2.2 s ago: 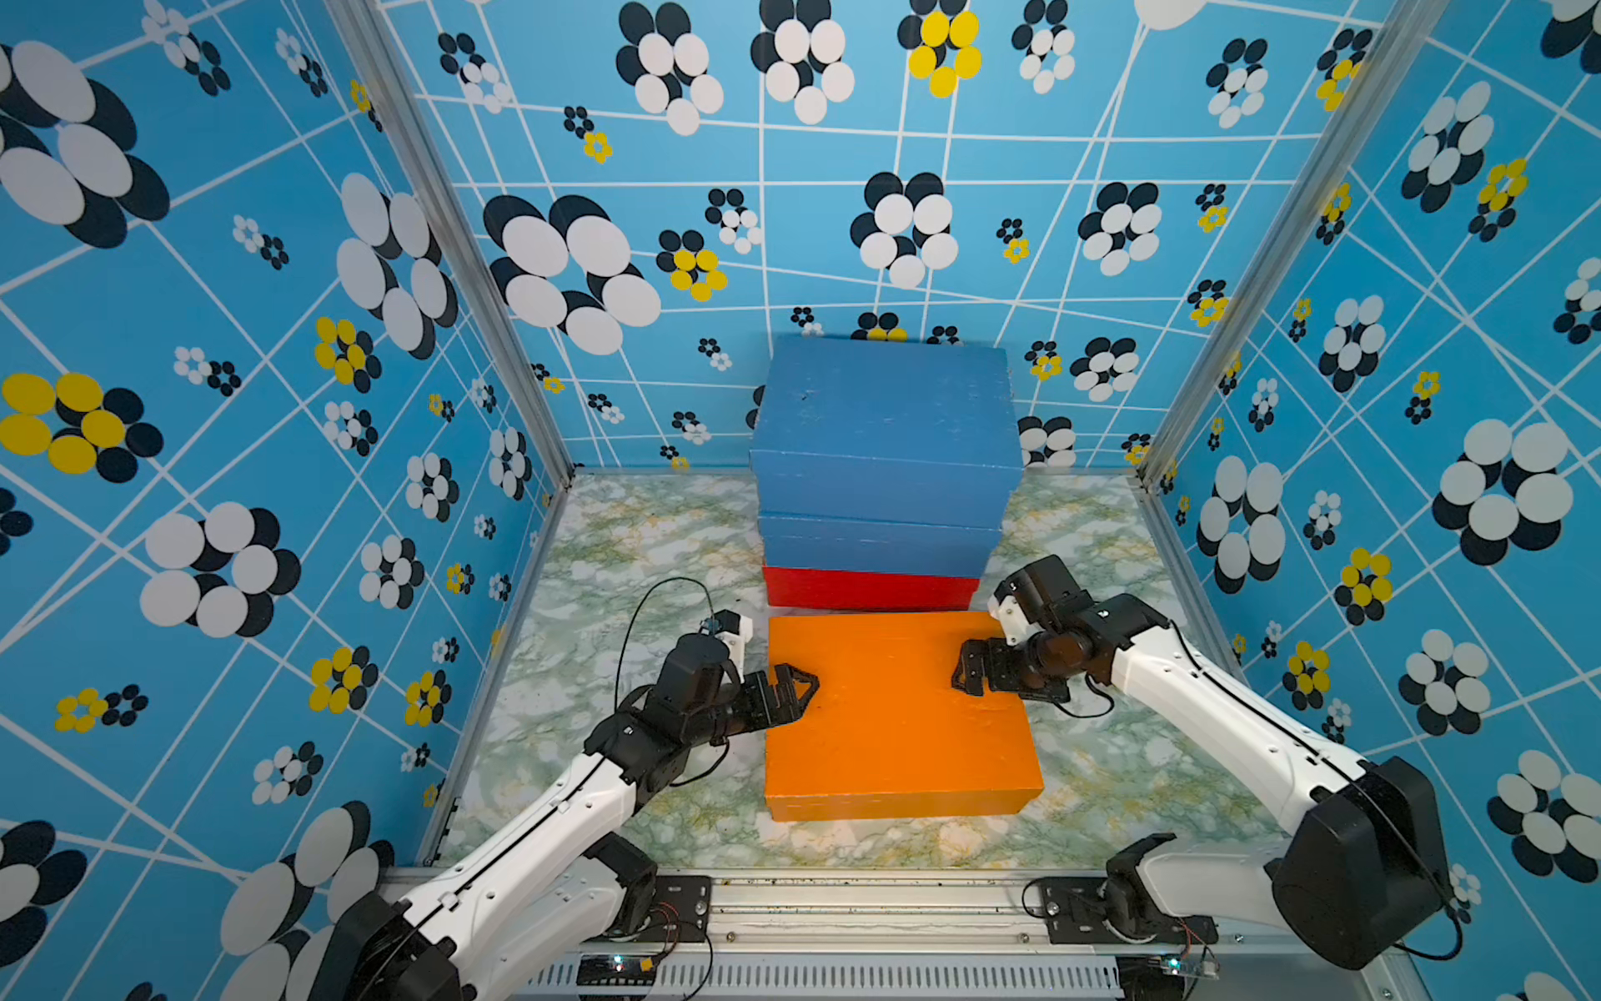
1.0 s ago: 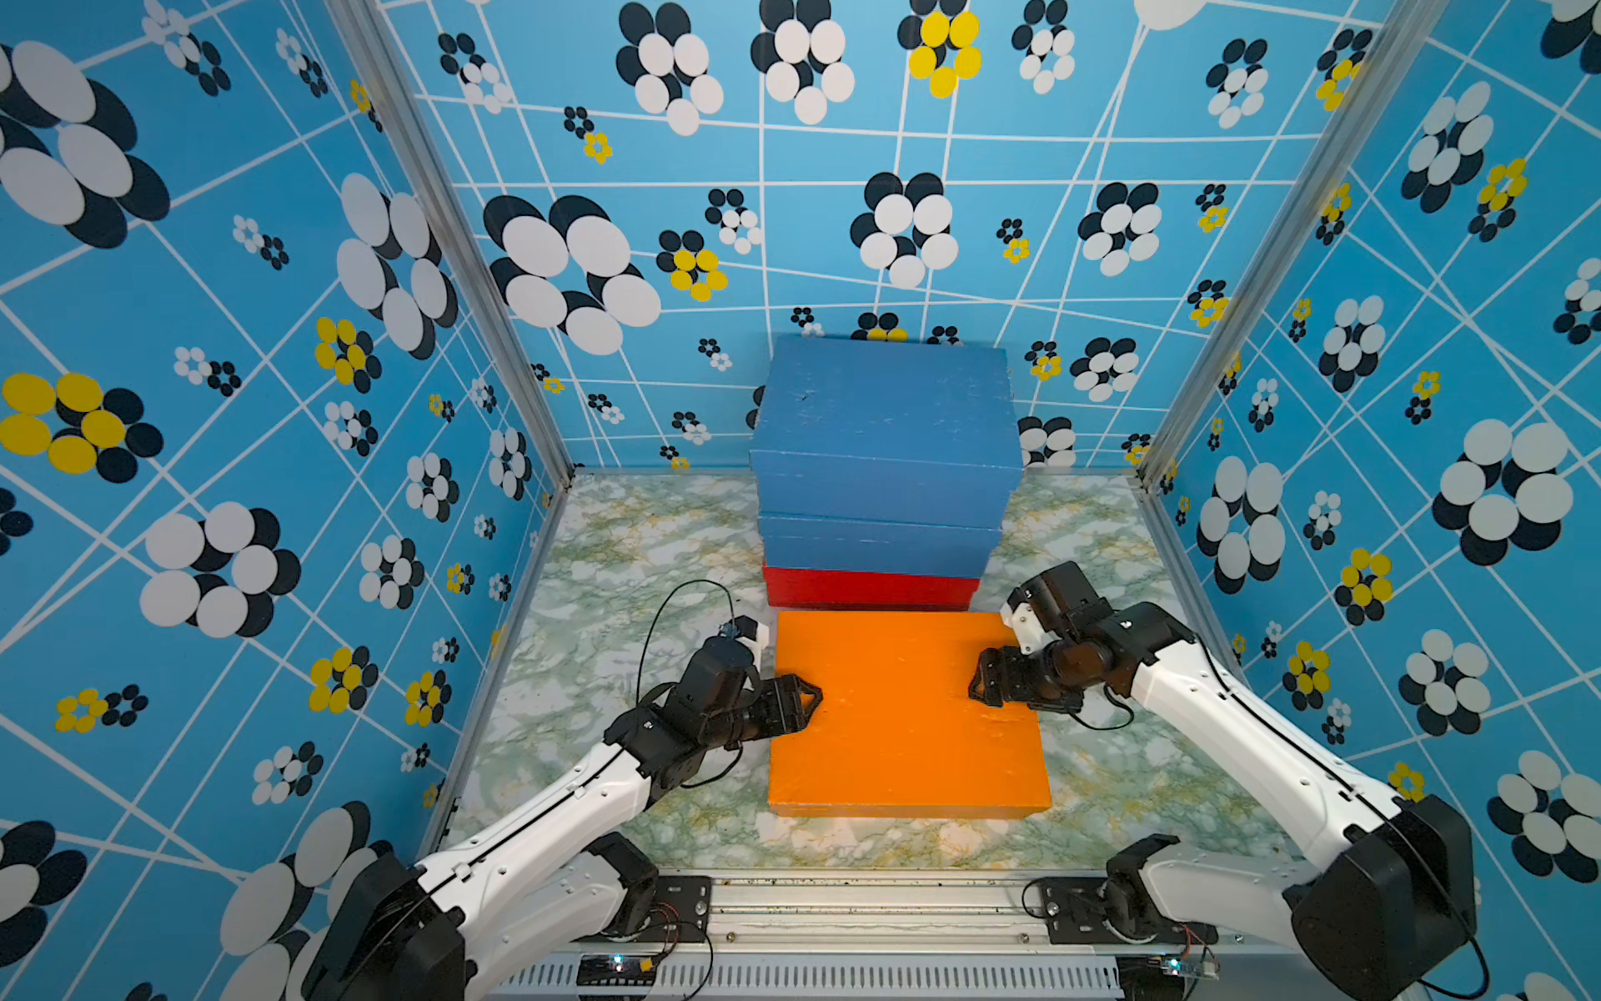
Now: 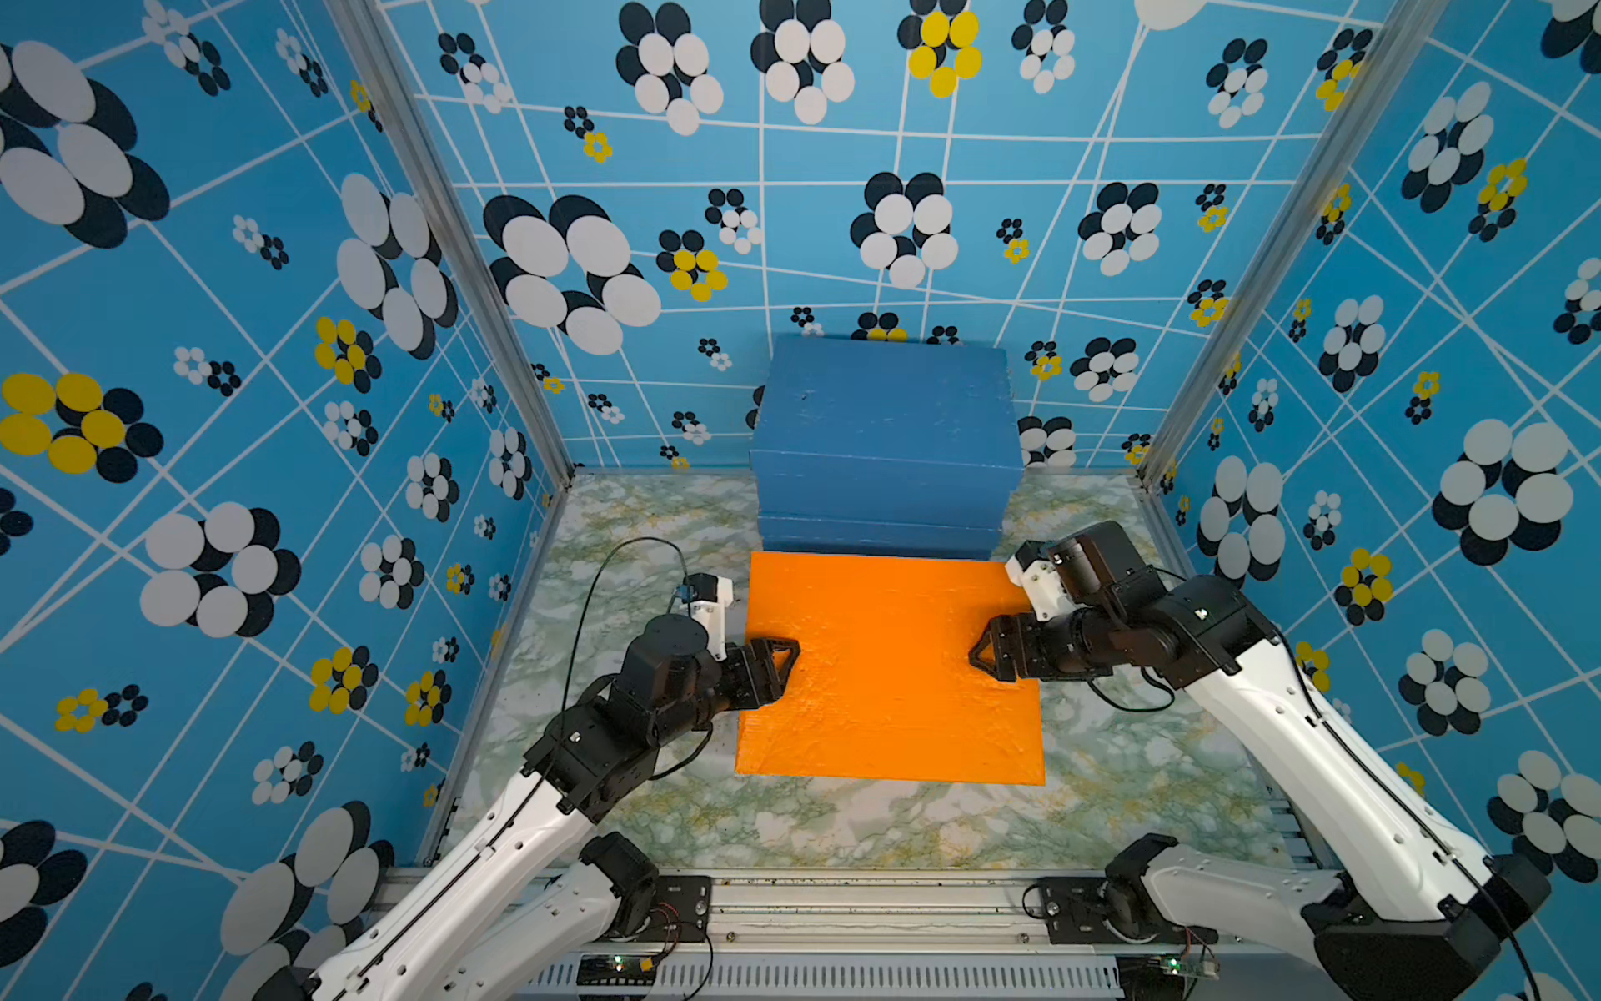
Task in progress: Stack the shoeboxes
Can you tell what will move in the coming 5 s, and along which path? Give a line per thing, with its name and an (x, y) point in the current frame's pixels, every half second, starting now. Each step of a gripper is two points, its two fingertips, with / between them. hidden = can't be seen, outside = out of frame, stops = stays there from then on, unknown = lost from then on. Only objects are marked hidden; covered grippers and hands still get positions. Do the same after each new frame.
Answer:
orange shoebox: (888, 671) (882, 624) (879, 581) (880, 531) (883, 474) (901, 423) (914, 381) (916, 360) (909, 350) (898, 345) (896, 345)
robot's left gripper: (760, 653)/(800, 648) (744, 607)/(786, 604) (736, 563)/(782, 562) (736, 513)/(785, 512) (736, 450)/(788, 448) (756, 405)/(807, 402) (762, 373)/(810, 366) (767, 340)/(813, 330) (765, 338)/(808, 326) (758, 325)/(799, 311) (758, 323)/(798, 308)
robot's right gripper: (971, 659)/(1020, 659) (972, 598)/(1022, 596) (976, 564)/(1026, 562) (981, 515)/(1033, 515) (981, 457)/(1035, 461) (1008, 383)/(1060, 398) (1023, 330)/(1071, 351) (1023, 307)/(1068, 331) (1012, 302)/(1051, 329) stops

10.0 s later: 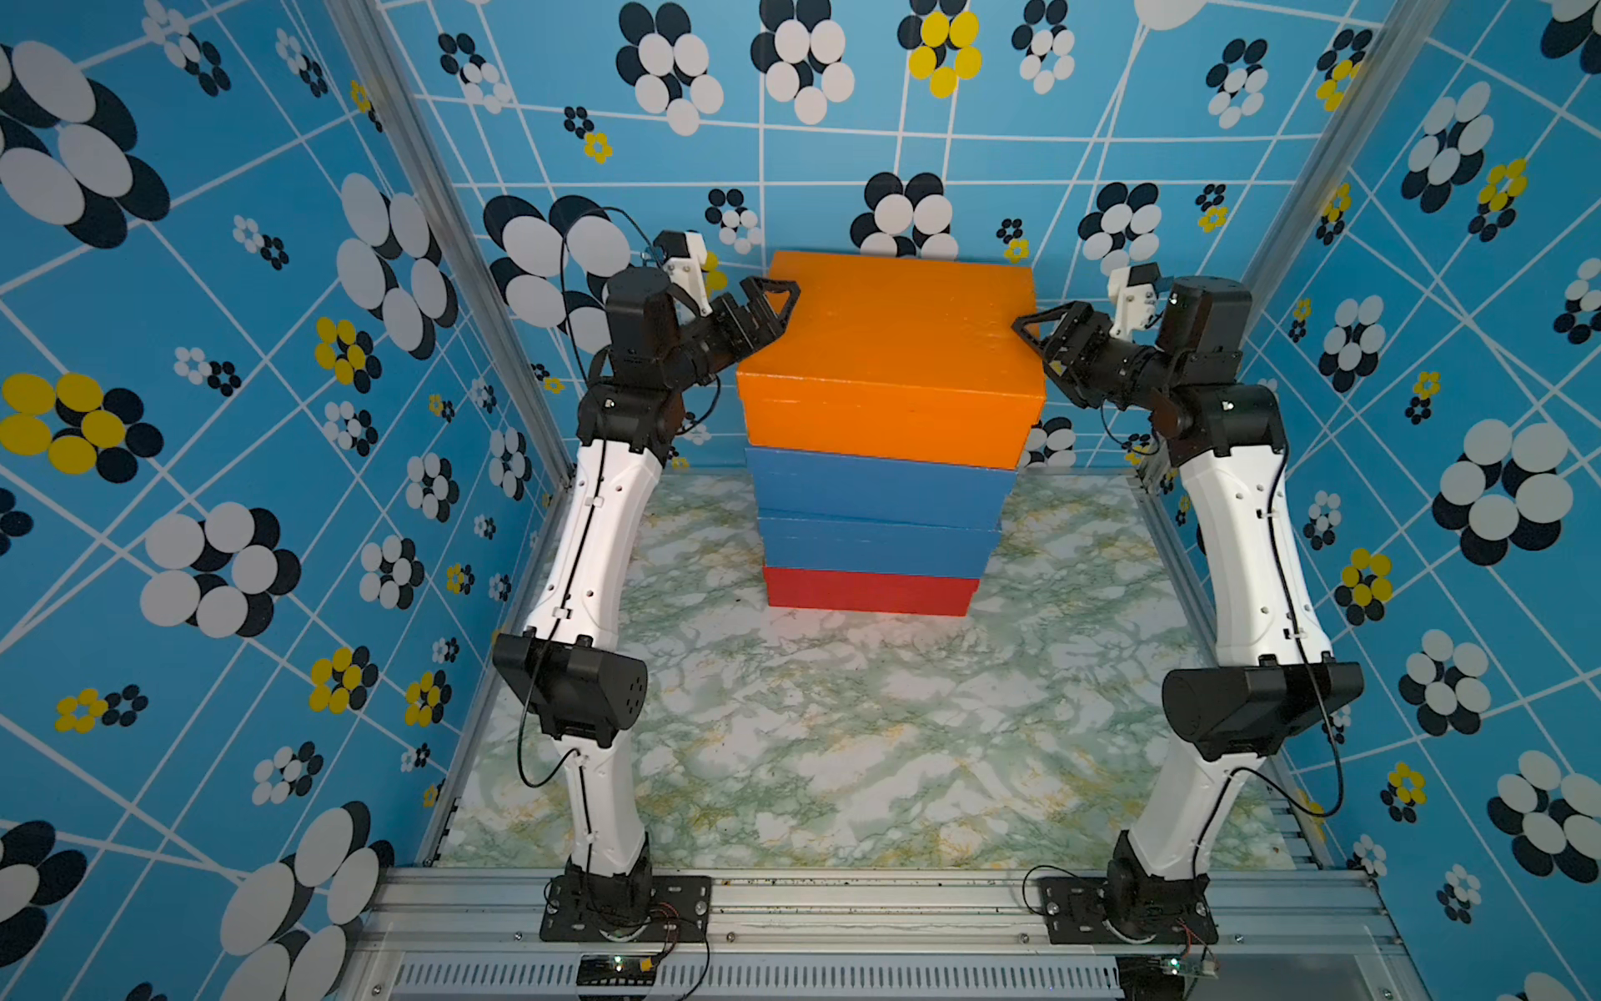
robot's left gripper: (751, 316)/(794, 287) (746, 315)/(788, 287) (735, 326)/(777, 296) (723, 343)/(763, 311) (673, 393)/(722, 366) (638, 486)/(696, 464) (624, 590)/(687, 572) (629, 628)/(695, 617) (626, 636)/(693, 633) (625, 652)/(692, 651) (625, 658)/(692, 657)
robot's right gripper: (1019, 323)/(1040, 356) (1020, 331)/(1042, 365) (1022, 332)/(1053, 374) (1049, 331)/(1085, 369) (1060, 390)/(1108, 420) (1061, 476)/(1121, 500) (1065, 582)/(1129, 601) (1061, 615)/(1127, 633) (1060, 635)/(1126, 649) (1074, 640)/(1143, 655) (1057, 657)/(1126, 666)

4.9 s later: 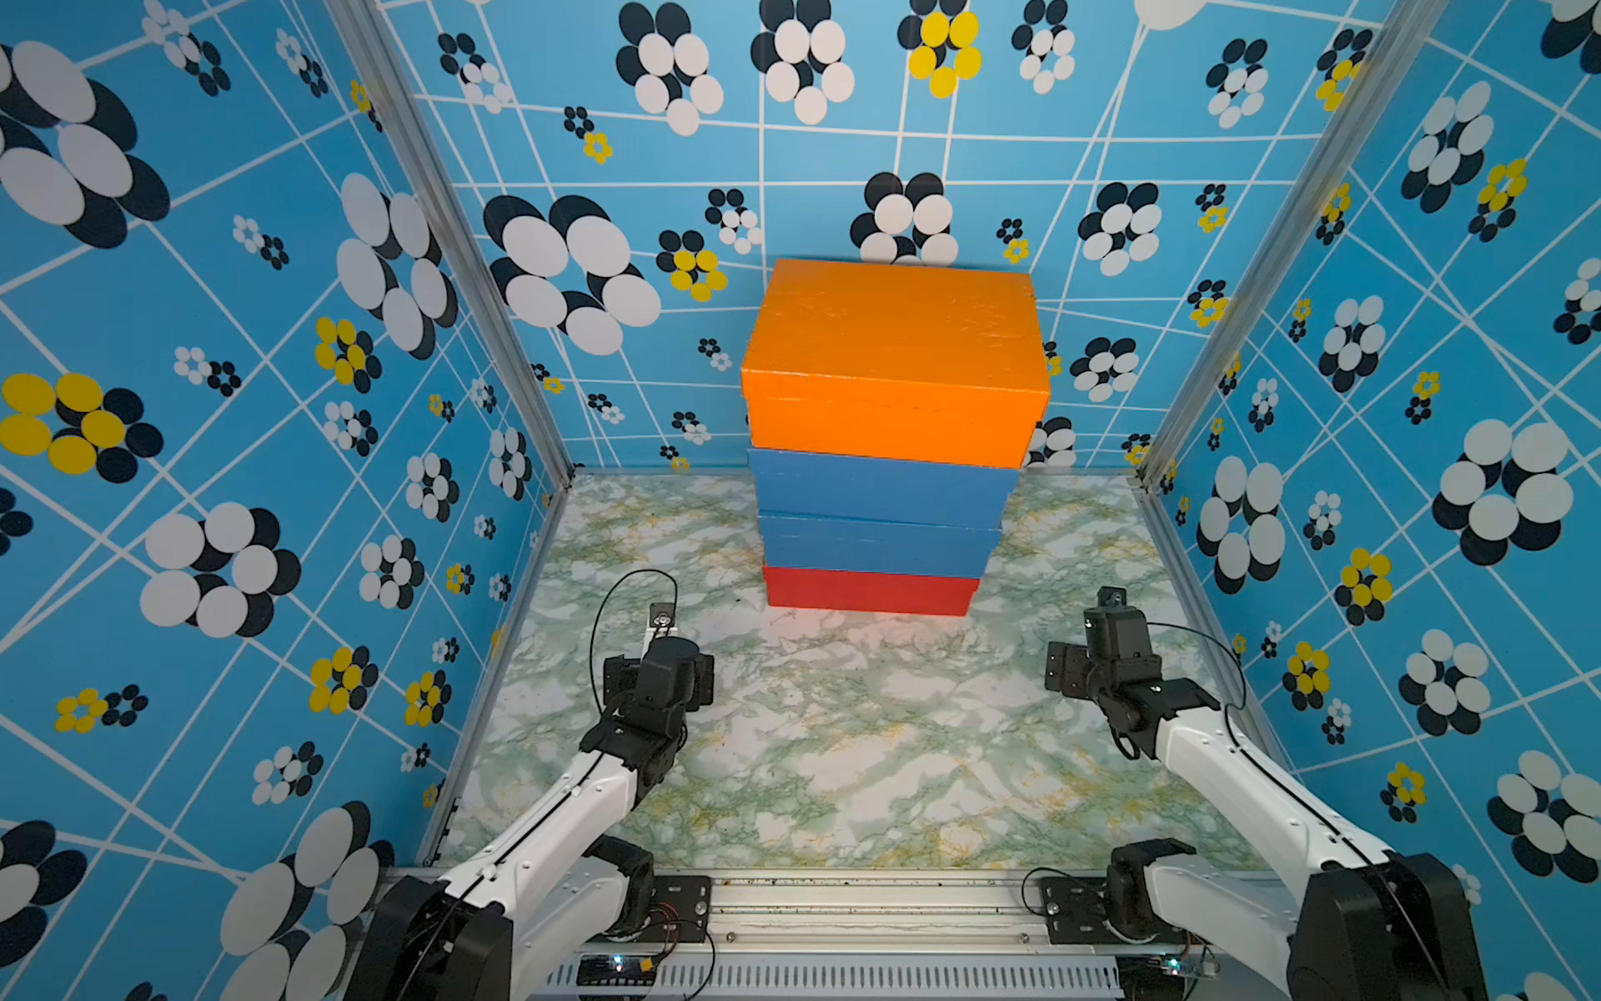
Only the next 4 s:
robot's left gripper: (625, 658)/(692, 657) (631, 661)/(696, 664) (625, 639)/(690, 637) (633, 611)/(697, 611) (638, 619)/(700, 619) (639, 610)/(702, 611) (626, 599)/(688, 596) stops
robot's right gripper: (1059, 658)/(1127, 667) (1048, 659)/(1114, 666) (1040, 620)/(1104, 624) (1038, 594)/(1101, 597) (1046, 594)/(1109, 599) (1051, 598)/(1115, 606) stops

